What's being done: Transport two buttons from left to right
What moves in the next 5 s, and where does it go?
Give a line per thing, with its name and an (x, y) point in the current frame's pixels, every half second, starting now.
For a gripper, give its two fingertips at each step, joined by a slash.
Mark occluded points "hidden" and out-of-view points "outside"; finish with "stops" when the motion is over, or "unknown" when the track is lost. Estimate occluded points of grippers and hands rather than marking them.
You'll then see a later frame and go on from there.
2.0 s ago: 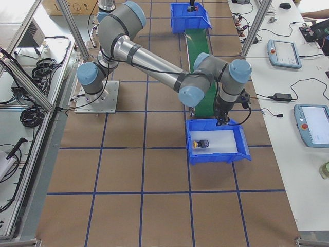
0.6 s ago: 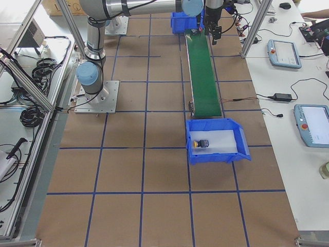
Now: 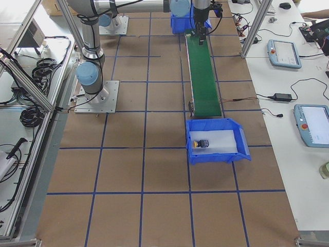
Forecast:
robot's left gripper: (197, 12)/(197, 19) (191, 2)/(190, 8) outside/(187, 5) outside/(187, 2) outside outside stops
robot's right gripper: (197, 35)/(201, 45) (196, 38)/(199, 48) (196, 38)/(198, 48) (195, 39)/(197, 49) stops

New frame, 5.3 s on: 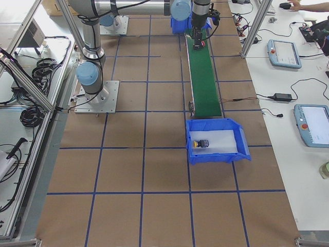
red-capped push button: (199, 45) (199, 47) (199, 48) (199, 50) (199, 51) (200, 52) (200, 54) (201, 55) (201, 57) (205, 63) (209, 70)
robot's right gripper: (193, 39)/(195, 49) (193, 40)/(195, 49) (193, 40)/(195, 49) (193, 39)/(195, 49) (196, 40)/(198, 50) (196, 45)/(198, 55) (197, 48)/(201, 58) (197, 51)/(202, 60) (196, 53)/(200, 62) (197, 56)/(200, 61) (204, 60)/(206, 65)

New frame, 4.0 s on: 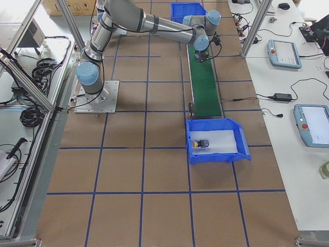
red-capped push button: (201, 57) (205, 63) (209, 70) (213, 77) (214, 93) (215, 110) (219, 123) (224, 135) (225, 141) stops
robot's right gripper: (196, 53)/(200, 62) (197, 56)/(200, 61) (203, 60)/(205, 65) (209, 74)/(211, 79) (206, 95)/(207, 101) (211, 109)/(213, 115) (221, 119)/(223, 126) (222, 135)/(224, 141) (221, 137)/(224, 144) (221, 138)/(222, 144) (219, 138)/(221, 144)

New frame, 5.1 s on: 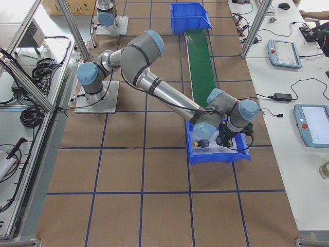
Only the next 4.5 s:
robot's left gripper: outside outside outside outside outside/(187, 1) outside/(188, 0) outside outside stops
robot's right gripper: (219, 138)/(221, 144) (219, 137)/(222, 145) (224, 126)/(227, 136) (229, 84)/(237, 95) (216, 43)/(227, 50) (196, 33)/(205, 39) (178, 36)/(184, 45) (175, 38)/(179, 48) stops

